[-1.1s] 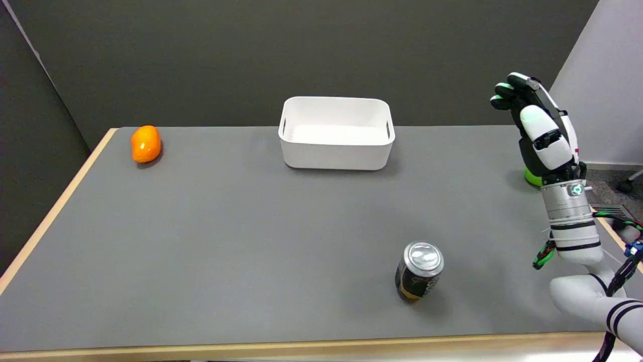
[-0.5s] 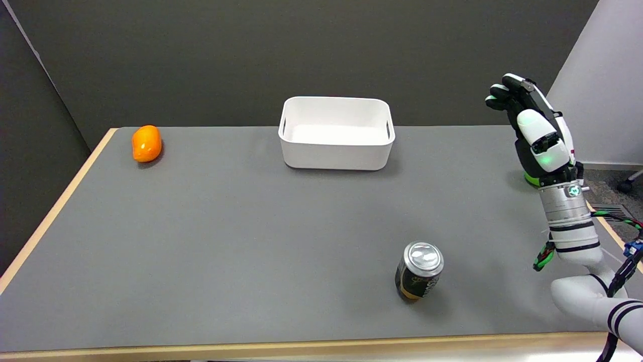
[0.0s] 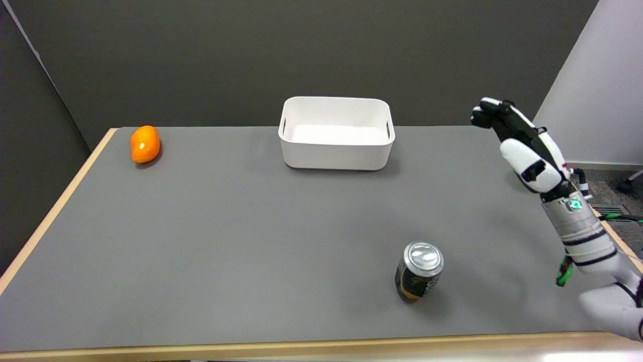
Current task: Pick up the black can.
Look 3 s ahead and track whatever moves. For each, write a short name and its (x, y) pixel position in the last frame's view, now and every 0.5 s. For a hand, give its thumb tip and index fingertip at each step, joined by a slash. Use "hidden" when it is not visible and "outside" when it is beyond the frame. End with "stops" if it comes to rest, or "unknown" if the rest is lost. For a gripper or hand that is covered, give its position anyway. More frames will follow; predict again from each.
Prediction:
five-fingered robot hand: (503, 143)/(482, 102) (518, 195)/(485, 147) (475, 231)/(445, 172) (443, 259)/(415, 191) (440, 275)/(408, 205) (435, 288)/(402, 217) (423, 289)/(397, 221)

